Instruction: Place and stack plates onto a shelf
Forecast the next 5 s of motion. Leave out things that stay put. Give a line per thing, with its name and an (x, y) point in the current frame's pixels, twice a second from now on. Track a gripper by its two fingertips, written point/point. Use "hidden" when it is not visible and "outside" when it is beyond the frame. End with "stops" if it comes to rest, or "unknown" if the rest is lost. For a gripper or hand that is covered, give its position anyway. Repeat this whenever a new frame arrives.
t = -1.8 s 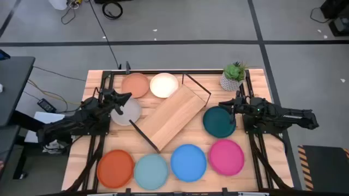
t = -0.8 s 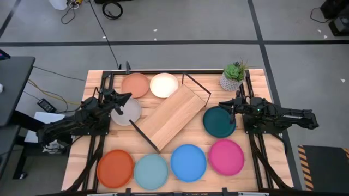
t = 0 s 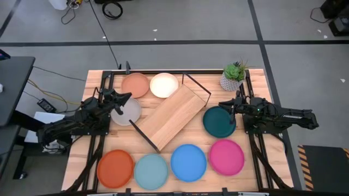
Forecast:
robot's right gripper: (218, 104)/(219, 103) (218, 103)/(219, 102) (219, 105)/(219, 104) (213, 110)/(213, 109) (210, 116)/(210, 114) (209, 121)/(209, 120) (211, 130)/(211, 129) (212, 133)/(212, 131) (211, 135)/(213, 130) (209, 136)/(212, 132) (210, 138)/(212, 134)

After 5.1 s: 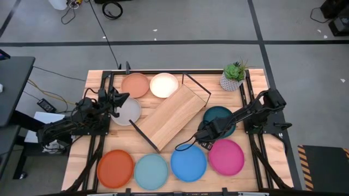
dark teal plate: (219, 122) (218, 122) (210, 122) (184, 119) (188, 101) stops
magenta plate: (226, 157) (226, 157) (226, 157) (226, 157) (226, 157) (226, 157) (226, 157) (226, 157) (226, 157) (232, 157) (219, 152)
robot's right gripper: (210, 138)/(212, 134) (214, 136)/(214, 135) (208, 138)/(208, 137) (194, 133)/(194, 133) (195, 116)/(195, 116) (195, 114)/(195, 113) (197, 118)/(196, 113) (211, 142)/(209, 136) (220, 144)/(219, 139) (226, 142)/(226, 142) (220, 138)/(220, 137)

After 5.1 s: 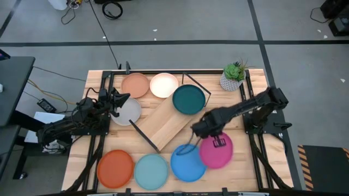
magenta plate: (216, 150) (194, 121) (186, 103) (189, 100) stops
robot's right gripper: (215, 133)/(215, 133) (196, 105)/(196, 105) (184, 84)/(184, 84) (186, 84)/(186, 83) (186, 83)/(186, 82) (185, 83)/(185, 81) (174, 116)/(174, 114) (190, 153)/(189, 151) (196, 165)/(195, 163) (203, 176)/(201, 174) (205, 175)/(202, 169)

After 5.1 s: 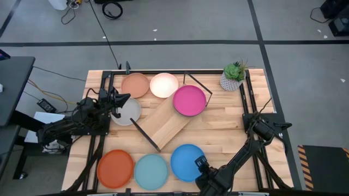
bright blue plate: (188, 163) (194, 152) (191, 142) (188, 113) (189, 102) (191, 99) stops
robot's left gripper: (130, 94)/(130, 95) (130, 94)/(130, 95) (130, 94)/(130, 95) (130, 94)/(130, 95) (130, 94)/(130, 95) (130, 94)/(130, 95) (130, 94)/(130, 95) (130, 94)/(130, 95) (128, 92)/(128, 92) (126, 89)/(126, 89) (125, 85)/(125, 86)
robot's right gripper: (205, 173)/(202, 168) (207, 166)/(207, 165) (203, 155)/(202, 155) (196, 127)/(196, 127) (194, 113)/(194, 112) (191, 114)/(191, 112) (193, 124)/(193, 122) (194, 143)/(193, 141) (186, 138)/(186, 135) (185, 125)/(185, 122) (188, 114)/(189, 111)

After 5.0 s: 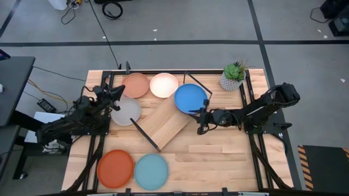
salmon plate: (135, 85) (135, 85) (135, 85) (135, 85) (135, 85) (141, 87) (149, 88) (159, 97) (163, 112) (164, 116) (163, 116)
robot's left gripper: (125, 85)/(125, 86) (131, 86)/(132, 86) (139, 85)/(140, 87) (142, 89)/(146, 93) (142, 91)/(145, 95) (143, 95)/(143, 95) (144, 91)/(144, 91) (154, 111)/(154, 112) (153, 126)/(152, 126) (155, 125)/(155, 126) (159, 126)/(158, 128)

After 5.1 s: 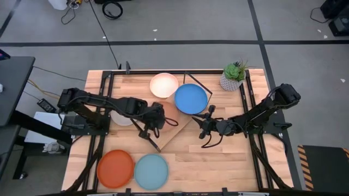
robot's left gripper: (160, 123)/(159, 125) (155, 102)/(155, 104) (148, 99)/(149, 100) (150, 102)/(151, 103) (152, 104)/(152, 105) (152, 107)/(153, 108) (150, 104)/(150, 105) (135, 103)/(136, 104) (134, 98)/(134, 103) (135, 99)/(134, 102) (133, 95)/(133, 95)

